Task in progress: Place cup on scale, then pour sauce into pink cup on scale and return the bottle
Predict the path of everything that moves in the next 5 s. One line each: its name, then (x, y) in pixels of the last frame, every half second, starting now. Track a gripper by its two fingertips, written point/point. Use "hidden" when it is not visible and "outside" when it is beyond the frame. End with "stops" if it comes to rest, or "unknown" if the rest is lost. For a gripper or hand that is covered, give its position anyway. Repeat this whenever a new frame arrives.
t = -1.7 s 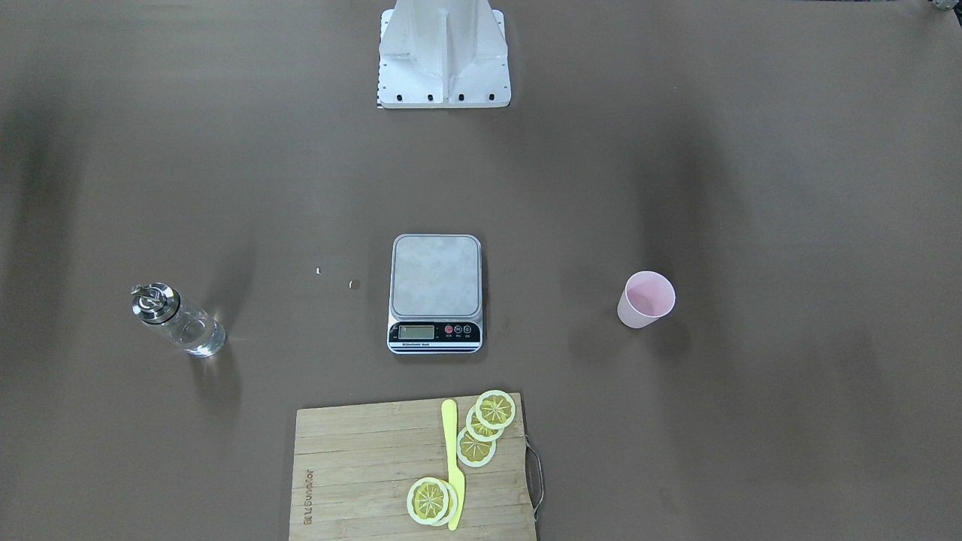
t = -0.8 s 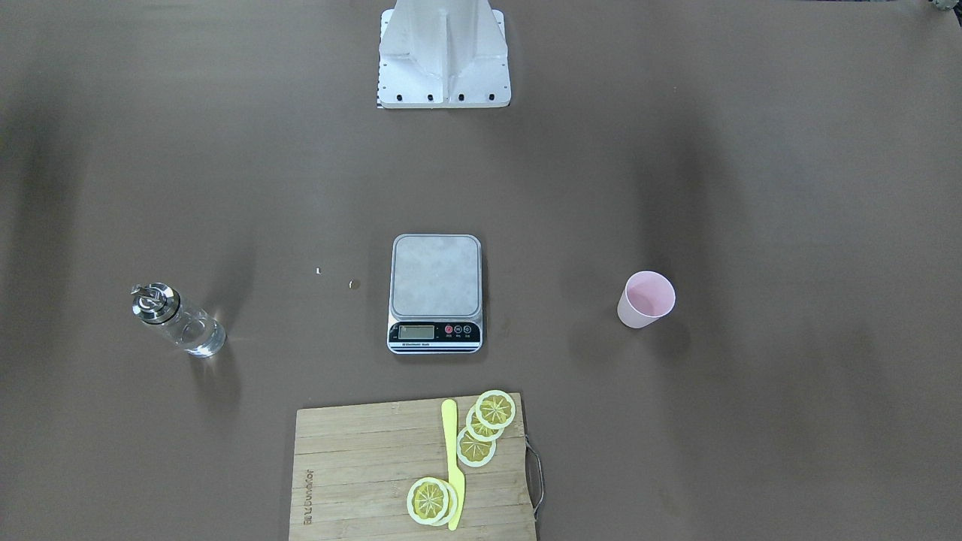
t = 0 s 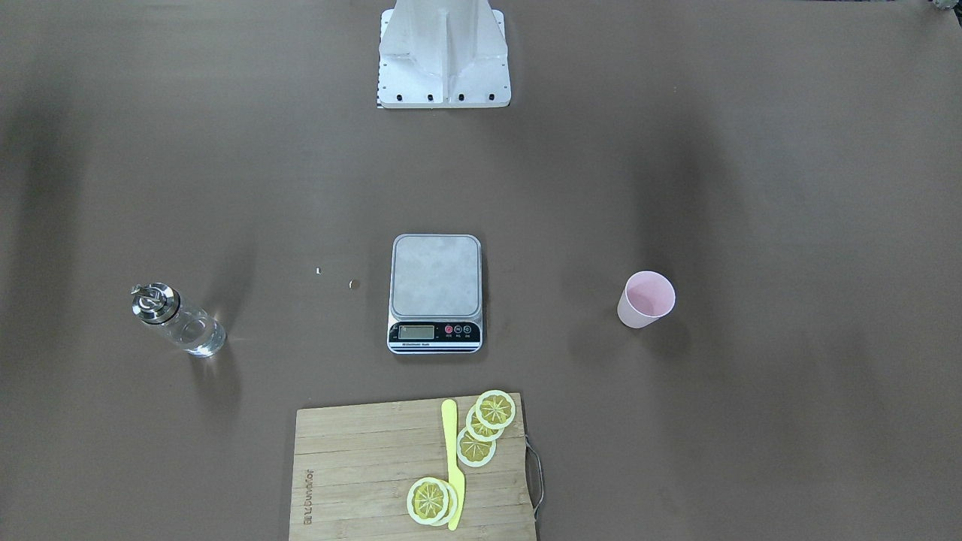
robot's left gripper: outside outside outside outside outside/(955, 238) (876, 248)/(821, 258) (773, 260)/(719, 273) (723, 270)/(670, 282) (705, 287)/(655, 297) (698, 288)/(656, 296) (690, 288)/(654, 294)

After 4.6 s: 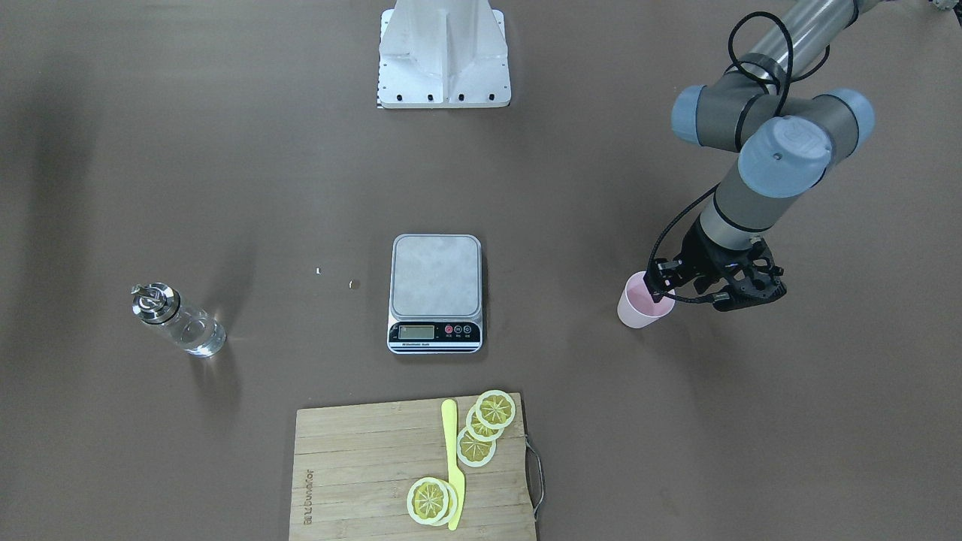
pink cup: (646, 299) (646, 299) (646, 299) (646, 299) (643, 298) (614, 291) (550, 275) (503, 267) (472, 267) (441, 266) (438, 266)
robot's left gripper: (697, 288)/(656, 296) (689, 288)/(654, 294) (677, 288)/(654, 292) (668, 292)/(661, 293) (677, 291)/(675, 291) (647, 293)/(645, 293) (571, 271)/(569, 272) (515, 254)/(513, 254) (482, 250)/(480, 251) (459, 256)/(458, 257) (461, 257)/(460, 258)

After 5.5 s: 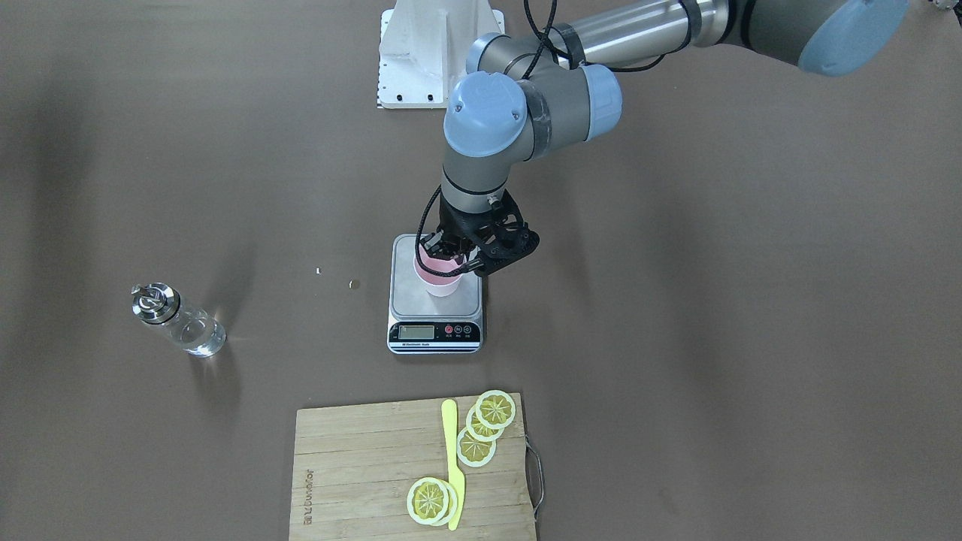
robot's left gripper: (464, 259)/(462, 259) (479, 245)/(444, 261) (518, 212)/(465, 234) (593, 215)/(540, 236) (676, 220)/(621, 238) (710, 220)/(655, 237) (718, 220)/(663, 237) (717, 227)/(662, 243) (717, 231)/(663, 247) stops
robot's right gripper: outside outside outside outside (17, 161)/outside (119, 173)/(51, 190) (163, 186)/(98, 208) (167, 226)/(106, 248) (181, 244)/(119, 266) (199, 269)/(137, 289) (197, 286)/(137, 305)

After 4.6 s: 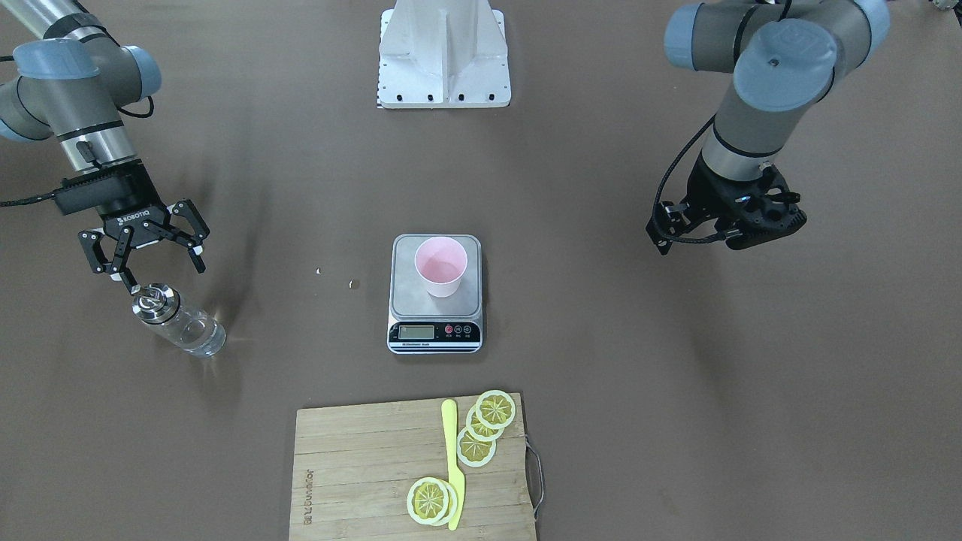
glass bottle with metal spout: (182, 322) (182, 322) (182, 322) (182, 322) (182, 322) (183, 322) (183, 322) (183, 314) (181, 301) (185, 286) (224, 267)
robot's left gripper: (718, 233)/(664, 248) (717, 239)/(664, 255) (719, 245)/(666, 261) (719, 247)/(666, 264) (718, 248)/(666, 265) (718, 249)/(666, 266) (718, 249)/(665, 266) (717, 249)/(665, 266) (719, 250)/(666, 267) (730, 252)/(678, 270) (759, 250)/(705, 268)
robot's right gripper: (200, 273)/(139, 293) (200, 289)/(139, 308) (221, 296)/(161, 315) (224, 305)/(165, 324) (212, 316)/(151, 334) (223, 327)/(163, 345) (219, 335)/(170, 350) (218, 336)/(175, 349) (216, 334)/(169, 346) (211, 312)/(158, 317) (240, 288)/(195, 283)

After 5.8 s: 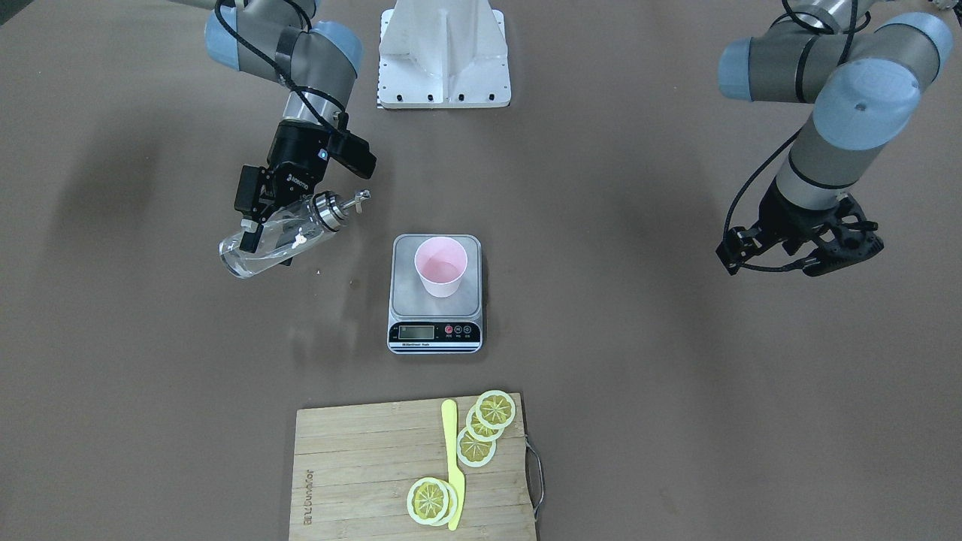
glass bottle with metal spout: (286, 236) (308, 246) (311, 257) (313, 269) (315, 278) (317, 278) (317, 278) (319, 277) (323, 272) (327, 268) (330, 264)
robot's left gripper: (786, 250)/(732, 268) (792, 250)/(739, 267) (793, 253)/(740, 270) (793, 271)/(741, 287) (794, 272)/(743, 288) (795, 272)/(744, 288) (801, 274)/(749, 290) (809, 276)/(757, 292) (812, 277)/(760, 293) (817, 277)/(765, 293) (822, 277)/(770, 294)
robot's right gripper: (279, 266)/(247, 255) (296, 276)/(269, 264) (307, 283)/(283, 269) (295, 302)/(275, 288) (297, 307)/(278, 294) (299, 309)/(282, 292) (298, 309)/(283, 290) (298, 309)/(285, 287) (302, 307)/(289, 284) (307, 303)/(295, 278) (311, 301)/(296, 276)

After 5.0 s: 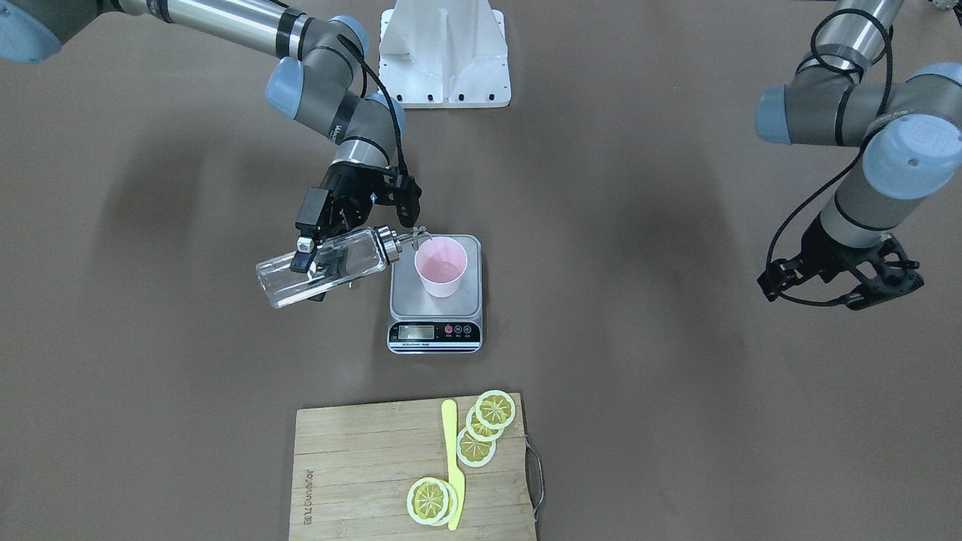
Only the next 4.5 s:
glass bottle with metal spout: (331, 264) (318, 259) (305, 254) (284, 252) (246, 255) (193, 285) (138, 316) (121, 323) (113, 325) (105, 326)
robot's left gripper: (822, 277)/(770, 294) (822, 276)/(771, 293) (829, 277)/(778, 294) (832, 278)/(780, 295) (834, 276)/(782, 293) (836, 271)/(782, 287) (836, 263)/(782, 279) (838, 261)/(782, 277) (844, 262)/(789, 278) (846, 262)/(791, 278)
robot's right gripper: (311, 301)/(297, 276) (311, 304)/(290, 282) (308, 296)/(272, 280) (291, 285)/(246, 273) (258, 293)/(210, 287) (203, 312)/(153, 310) (172, 340)/(125, 343) (155, 351)/(109, 355) (149, 350)/(104, 353) (140, 348)/(95, 350)

